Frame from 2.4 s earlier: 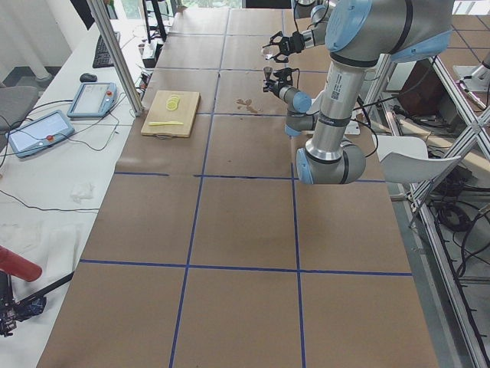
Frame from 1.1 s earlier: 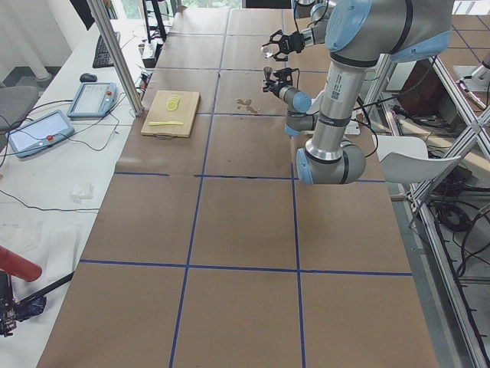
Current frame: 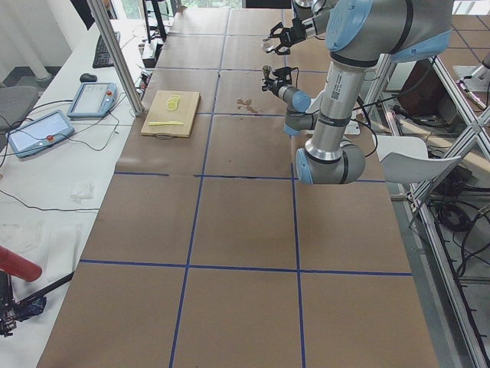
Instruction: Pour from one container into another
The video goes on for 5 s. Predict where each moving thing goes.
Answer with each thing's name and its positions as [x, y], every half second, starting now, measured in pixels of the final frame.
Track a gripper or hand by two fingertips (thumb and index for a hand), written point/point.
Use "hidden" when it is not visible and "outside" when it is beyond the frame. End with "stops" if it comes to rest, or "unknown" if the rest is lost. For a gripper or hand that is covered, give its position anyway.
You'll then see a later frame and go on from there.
steel jigger: [267, 77] [259, 80] [249, 86] [237, 100] [226, 116] [218, 142] [212, 156] [210, 165] [212, 174] [218, 180] [225, 187]
small clear glass cup: [268, 45] [266, 42] [263, 42] [261, 44] [259, 44] stops
robot's left gripper: [263, 80]/[266, 79] [256, 80]/[260, 79] [246, 88]/[249, 87] [233, 104]/[235, 102] [221, 123]/[223, 121] [214, 151]/[216, 148] [209, 161]/[210, 157] [205, 172]/[207, 168] [207, 177]/[208, 174] [213, 189]/[214, 185] [224, 193]/[225, 189]
robot's right gripper: [265, 52]/[262, 42] [263, 48]/[261, 40] [262, 48]/[261, 42] [259, 50]/[259, 44] [256, 50]/[256, 44] stops

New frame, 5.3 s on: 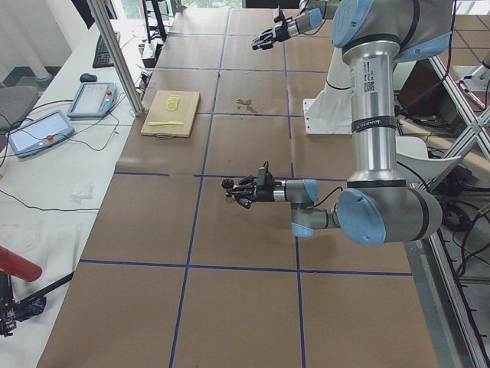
steel jigger: [229, 191] [232, 193] [234, 196] [237, 198] [239, 199] stops
robot's left gripper: [226, 195]/[227, 190] [231, 197]/[231, 193] [234, 200]/[235, 196] [235, 202]/[236, 198] [236, 202]/[237, 198] [237, 208]/[240, 196] [241, 210]/[246, 192] [247, 213]/[252, 195] [251, 224]/[256, 205] [253, 236]/[258, 215] [255, 239]/[258, 217]

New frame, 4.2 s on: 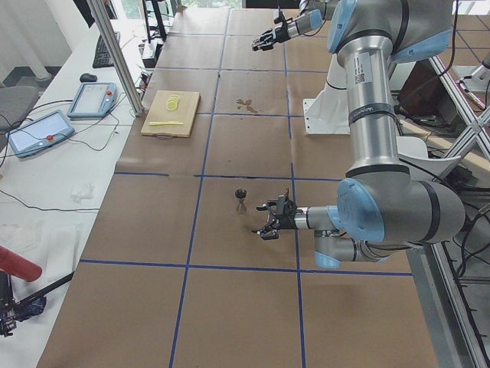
small clear glass cup: [256, 44] [256, 44] [256, 45] [256, 46] [255, 51] [254, 57] [253, 63] [253, 69] stops
robot's left gripper: [252, 230]/[257, 210] [255, 237]/[259, 215] [251, 240]/[254, 217] [228, 238]/[234, 216] [198, 235]/[208, 215] [181, 232]/[193, 213] [178, 226]/[191, 207] [177, 223]/[190, 204] stops
robot's right gripper: [253, 50]/[254, 45] [253, 50]/[254, 45] [253, 50]/[254, 45] [253, 51]/[254, 46] [252, 58]/[253, 53] [250, 69]/[251, 64] [250, 71]/[251, 66] [251, 74]/[252, 70] stops

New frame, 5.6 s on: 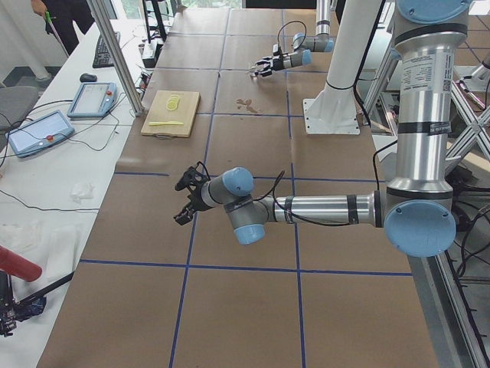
hand on the left: [47, 12]/[44, 18] [46, 12]/[44, 18] [46, 12]/[44, 18] [48, 12]/[46, 17] [51, 12]/[49, 17] [54, 13]/[52, 18] [58, 17]/[56, 22] [60, 20]/[59, 26] [58, 14]/[57, 19] [56, 7]/[55, 12] [66, 5]/[64, 10]
robot's left gripper: [176, 218]/[189, 199] [176, 217]/[189, 198] [177, 216]/[189, 198] [177, 216]/[189, 197] [177, 217]/[190, 198] [176, 219]/[187, 199] [173, 231]/[185, 209] [181, 247]/[192, 223] [210, 266]/[220, 240] [229, 273]/[236, 247] [218, 268]/[227, 242]
robot's right gripper: [254, 75]/[256, 67] [261, 72]/[261, 64] [266, 63]/[265, 55] [264, 56]/[264, 49] [253, 50]/[253, 42] [237, 42]/[237, 34] [227, 31]/[225, 23] [233, 20]/[230, 13] [240, 16]/[236, 11] [245, 16]/[241, 10] [248, 15]/[244, 11]

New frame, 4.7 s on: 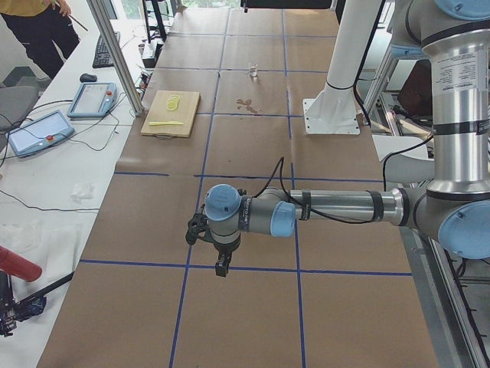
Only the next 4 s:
hand on the left: [55, 4]/[54, 9] [75, 5]/[73, 10] [70, 30]/[67, 36] [71, 39]/[67, 45] [74, 42]/[70, 49] [77, 44]/[74, 52] [79, 44]/[78, 53] [81, 44]/[82, 53] [82, 44]/[84, 54]
hand on the right: [61, 11]/[66, 16] [78, 10]/[82, 16] outside outside outside outside outside outside outside
robot's left gripper: [225, 271]/[233, 245] [219, 267]/[227, 241] [232, 271]/[238, 244] [236, 270]/[242, 243] [228, 272]/[234, 245] [217, 264]/[224, 237] [213, 264]/[220, 236] [213, 269]/[220, 241] [213, 272]/[220, 244]
robot's right gripper: [247, 16]/[243, 11] [249, 16]/[246, 11] [251, 16]/[248, 10] [252, 16]/[249, 10] [254, 14]/[251, 9] [253, 10]/[250, 4] stops

